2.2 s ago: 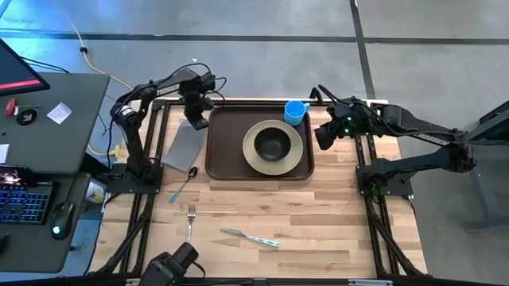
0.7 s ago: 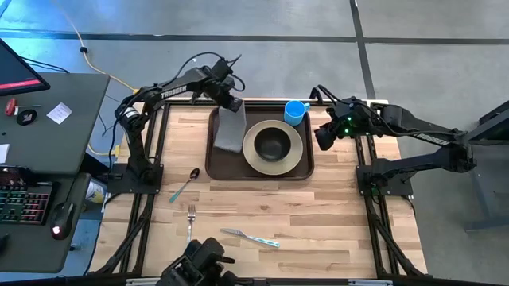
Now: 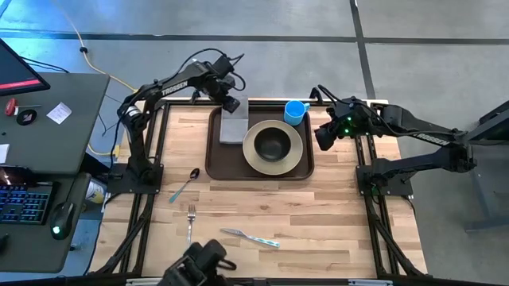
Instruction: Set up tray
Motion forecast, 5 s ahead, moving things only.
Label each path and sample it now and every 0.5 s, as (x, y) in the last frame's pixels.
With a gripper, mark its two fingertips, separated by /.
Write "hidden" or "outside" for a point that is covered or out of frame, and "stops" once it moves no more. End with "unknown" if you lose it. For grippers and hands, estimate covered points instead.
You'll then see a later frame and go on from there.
gray cloth napkin: (234, 121) (234, 122) (231, 127) (230, 134) (229, 137) (229, 138) (229, 138) (228, 139) stops
robot's left gripper: (226, 105)/(233, 111) (225, 128)/(227, 131) (222, 143)/(223, 144) (221, 155)/(222, 157) (215, 159)/(215, 162) (214, 156)/(214, 157) (228, 130)/(229, 132) (233, 130)/(234, 132) stops

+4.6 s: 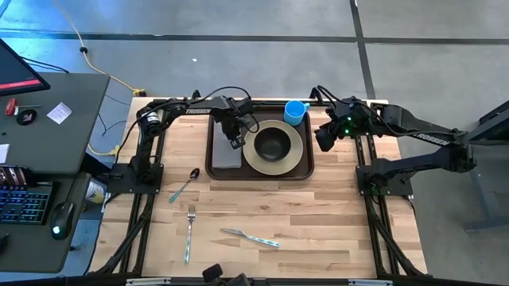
robot's left gripper: (233, 136)/(233, 137) (235, 134)/(236, 135) (227, 133)/(228, 135) (221, 130)/(223, 133) (192, 158)/(196, 161) (178, 178)/(186, 184) (183, 182)/(189, 186) (184, 179)/(189, 184) (186, 183)/(187, 184) (185, 182)/(186, 183) (210, 153)/(212, 153)

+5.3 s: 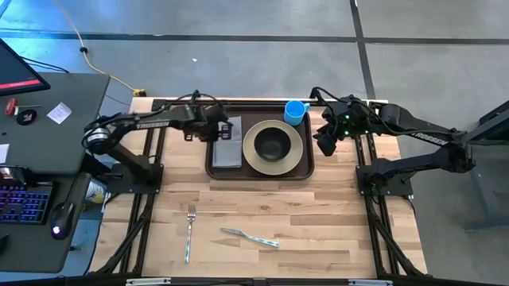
robot's left gripper: (214, 138)/(216, 138) (219, 141)/(221, 141) (218, 144)/(220, 144) (218, 146)/(220, 146) (220, 138)/(222, 138) (218, 141)/(220, 140) (217, 143)/(220, 143) (219, 143)/(223, 142) (225, 130)/(228, 130) (225, 125)/(227, 125) (228, 122)/(230, 122)

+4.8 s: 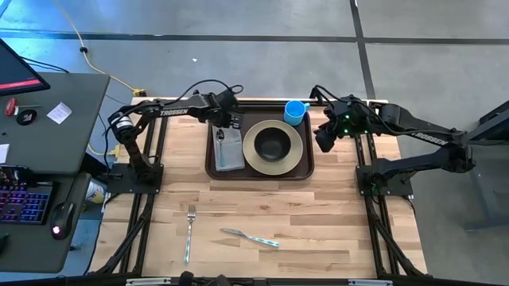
robot's left gripper: (226, 122)/(228, 123) (234, 129)/(235, 130) (234, 151)/(235, 152) (230, 161)/(232, 162) (226, 163)/(228, 164) (229, 164)/(231, 165) (229, 163)/(231, 164) (229, 165)/(231, 166) (227, 165)/(228, 166) (224, 164)/(226, 165) (225, 161)/(227, 162)

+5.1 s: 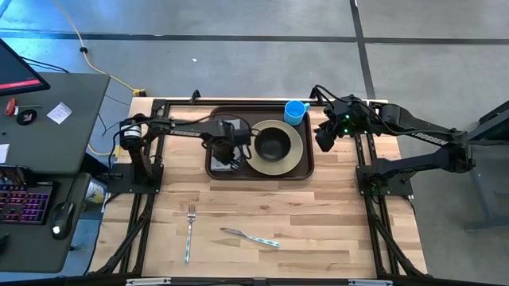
fork with teal handle: (189, 234) (189, 234) (189, 234) (189, 234) (189, 234) (188, 234) (188, 234) (190, 234) (197, 230) (226, 201) (235, 161)
robot's left gripper: (224, 160)/(226, 162) (214, 171)/(216, 173) (203, 195)/(211, 200) (193, 225)/(205, 229) (192, 232)/(203, 234) (188, 233)/(198, 235) (184, 229)/(194, 231) (190, 229)/(193, 229) (195, 226)/(198, 226) (222, 202)/(224, 202) (237, 153)/(239, 153)
robot's right gripper: (314, 131)/(318, 127) (314, 132)/(317, 128) (313, 142)/(315, 138) (314, 147)/(316, 142) (314, 148)/(316, 143) (314, 148)/(316, 143) (314, 148)/(316, 143) (314, 146)/(316, 141) (314, 146)/(316, 141) (314, 147)/(317, 142) (314, 150)/(317, 145)

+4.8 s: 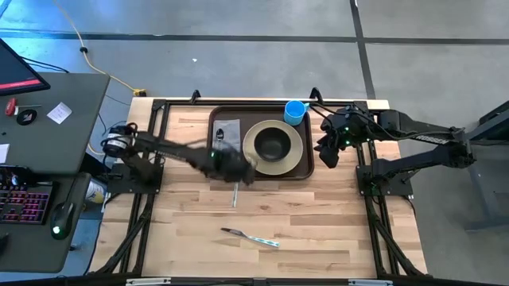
fork with teal handle: (238, 176) (231, 140) (227, 141) stops
robot's left gripper: (237, 174)/(239, 174) (230, 135)/(233, 135) (227, 141)/(229, 141) (225, 141)/(228, 141) (223, 139)/(226, 139) (225, 143)/(228, 143) (225, 143)/(227, 143) (224, 144)/(229, 144) (223, 144)/(230, 144) (222, 143)/(228, 143) (224, 140)/(231, 140)
robot's right gripper: (314, 149)/(317, 144) (314, 153)/(316, 148) (312, 140)/(315, 134) stops

